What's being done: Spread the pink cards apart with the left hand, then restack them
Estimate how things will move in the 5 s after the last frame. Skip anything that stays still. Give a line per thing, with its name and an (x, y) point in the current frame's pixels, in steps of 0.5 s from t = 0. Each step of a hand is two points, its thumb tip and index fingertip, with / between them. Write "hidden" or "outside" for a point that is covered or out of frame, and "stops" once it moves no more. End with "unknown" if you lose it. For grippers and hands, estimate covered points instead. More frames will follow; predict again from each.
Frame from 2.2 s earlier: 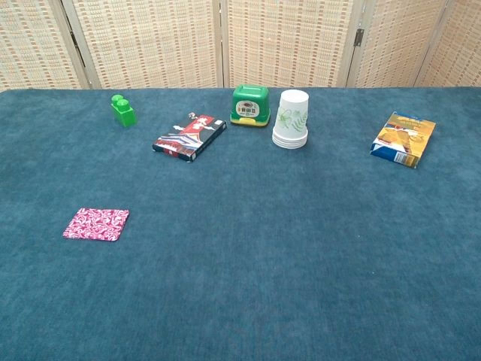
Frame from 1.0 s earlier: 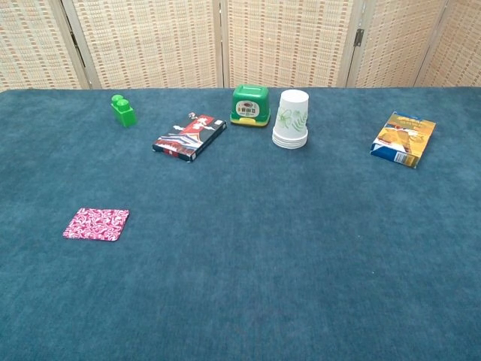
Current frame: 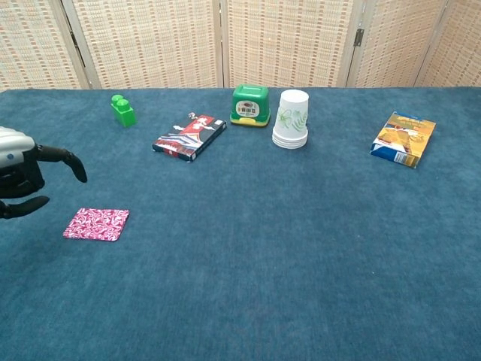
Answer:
pink patterned card: (96, 224) (96, 224) (96, 224) (89, 233) (77, 246) (77, 246) (75, 254) (70, 274) (65, 285) stops
pink patterned card: (96, 225) (96, 225) (96, 225) (94, 227) (92, 230) (92, 230) (90, 234) (87, 242) (87, 242) (87, 242) (101, 239)
left robot hand: (47, 199)/(84, 180) (54, 230)/(96, 209) (51, 234)/(92, 211) (44, 244)/(85, 224) (34, 255)/(77, 238) (40, 249)/(81, 233) (42, 255)/(82, 239) (37, 271)/(80, 252) (32, 259)/(74, 240) (16, 261)/(57, 242) (27, 266)/(67, 248)

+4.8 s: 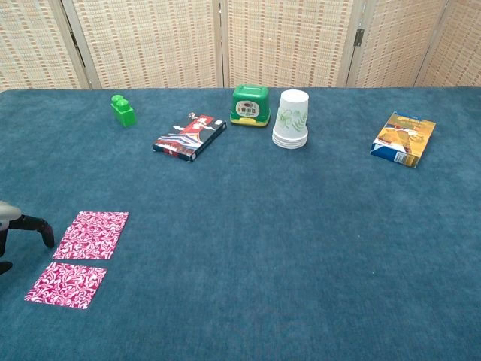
pink patterned card: (87, 242) (121, 235) (126, 233) (128, 233) (132, 234) (144, 234) (144, 234) (145, 237) (147, 258) (145, 264) (145, 264)
left robot hand: (11, 265)/(51, 246) (53, 269)/(92, 252) (50, 253)/(89, 236) (51, 252)/(87, 236) (70, 251)/(104, 235) (104, 234)/(137, 217) (107, 224)/(136, 208) (112, 234)/(142, 217) (123, 247)/(156, 230) (115, 224)/(150, 205) (75, 226)/(107, 192)

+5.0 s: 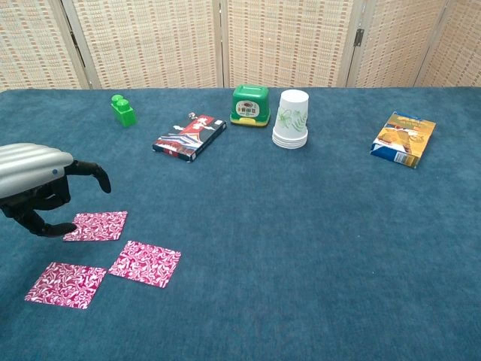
pink patterned card: (95, 226) (95, 226) (95, 226) (95, 226) (96, 226) (97, 226) (89, 224) (66, 241) (51, 257) (53, 280) (60, 283)
left robot hand: (75, 226)/(107, 192) (82, 238)/(110, 206) (81, 240)/(108, 208) (83, 241)/(109, 209) (85, 241)/(109, 212) (86, 241)/(109, 212) (74, 237)/(99, 207) (47, 253)/(79, 220) (30, 272)/(65, 235) (32, 293)/(68, 253) (39, 299)/(74, 260)

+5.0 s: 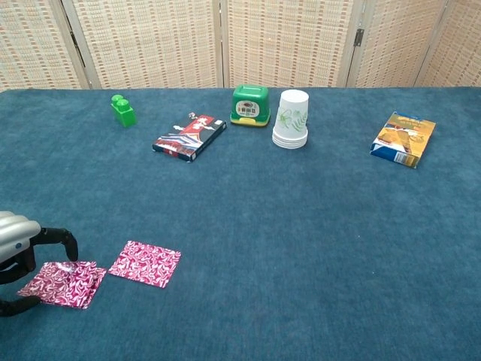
pink patterned card: (145, 264) (145, 264) (146, 264) (146, 264) (146, 264) (146, 264) (144, 262) (140, 257) (111, 245) (69, 256) (60, 276)
pink patterned card: (59, 283) (62, 280) (72, 278) stops
left robot hand: (39, 299)/(74, 260) (42, 299)/(78, 258) (39, 303)/(77, 260) (77, 281)/(113, 239) (111, 283)/(146, 241) (123, 282)/(155, 242) (125, 279)/(153, 242) (120, 271)/(145, 236) (90, 259)/(115, 225) (47, 273)/(74, 235) (36, 296)/(67, 254)

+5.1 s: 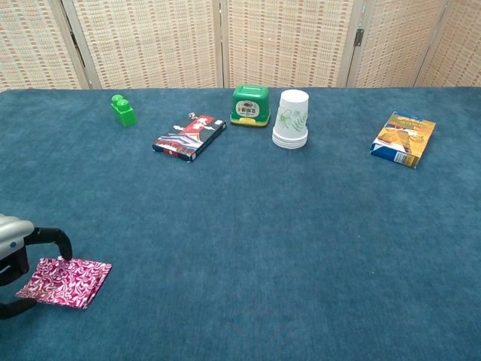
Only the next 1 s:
left robot hand: (35, 302)/(68, 259) (38, 293)/(74, 245) (17, 225)/(45, 181)

